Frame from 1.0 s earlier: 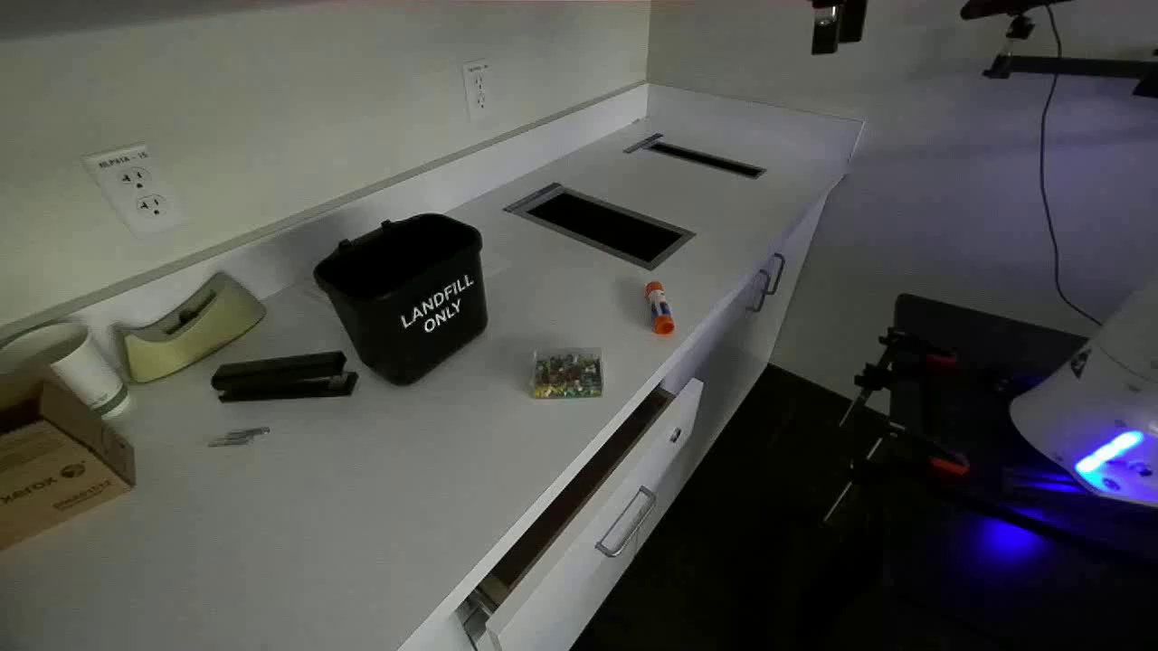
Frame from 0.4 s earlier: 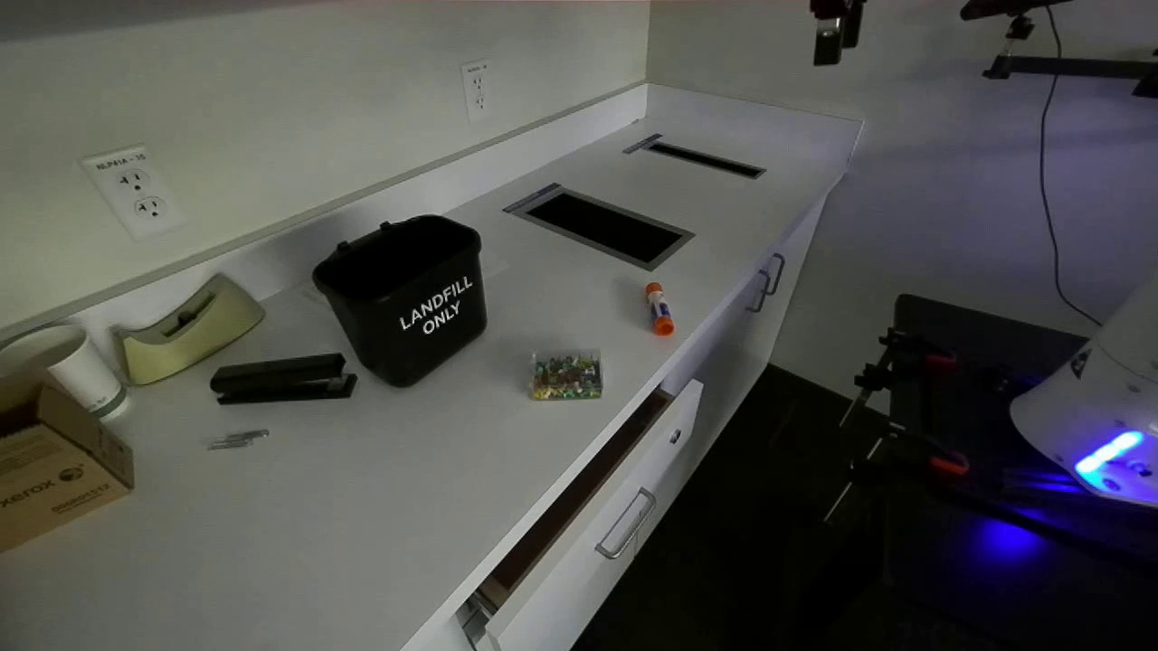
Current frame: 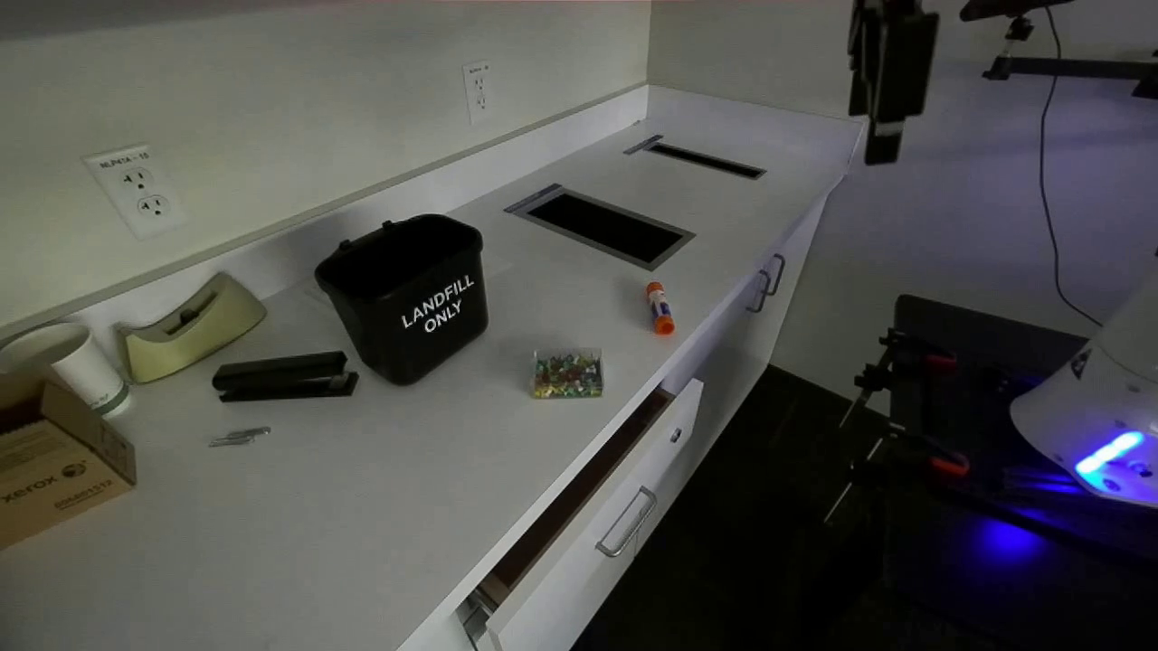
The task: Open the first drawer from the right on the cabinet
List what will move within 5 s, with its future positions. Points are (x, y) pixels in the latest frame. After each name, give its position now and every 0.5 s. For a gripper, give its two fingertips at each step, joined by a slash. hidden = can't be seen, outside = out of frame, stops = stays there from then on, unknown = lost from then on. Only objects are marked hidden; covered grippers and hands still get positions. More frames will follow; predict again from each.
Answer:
gripper: (858, 117)/(877, 161) (865, 223)/(925, 297) (860, 223)/(921, 298) (845, 341)/(922, 434) (819, 452)/(885, 543) (815, 463)/(880, 552) (832, 461)/(860, 542) (802, 508)/(800, 572) (761, 541)/(753, 590) (744, 545)/(735, 591) (680, 537)/(672, 572)

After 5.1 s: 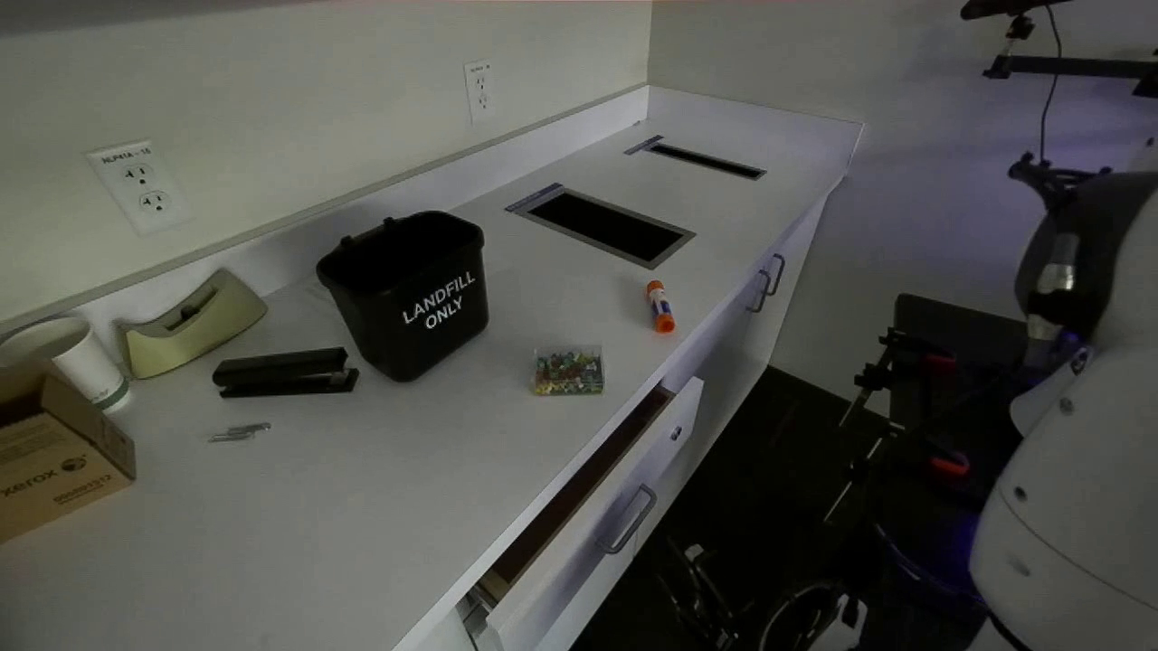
white drawer with metal handle: (583, 512) (583, 512) (583, 512) (589, 513) (595, 515) (618, 523) (645, 532) (666, 539) stops
gripper: (676, 536)/(668, 570) (644, 531)/(638, 560) (621, 522)/(618, 546) (615, 526)/(614, 534) (626, 535)/(625, 538) (708, 597)/(707, 600) outside outside outside outside (909, 484)/(897, 580)

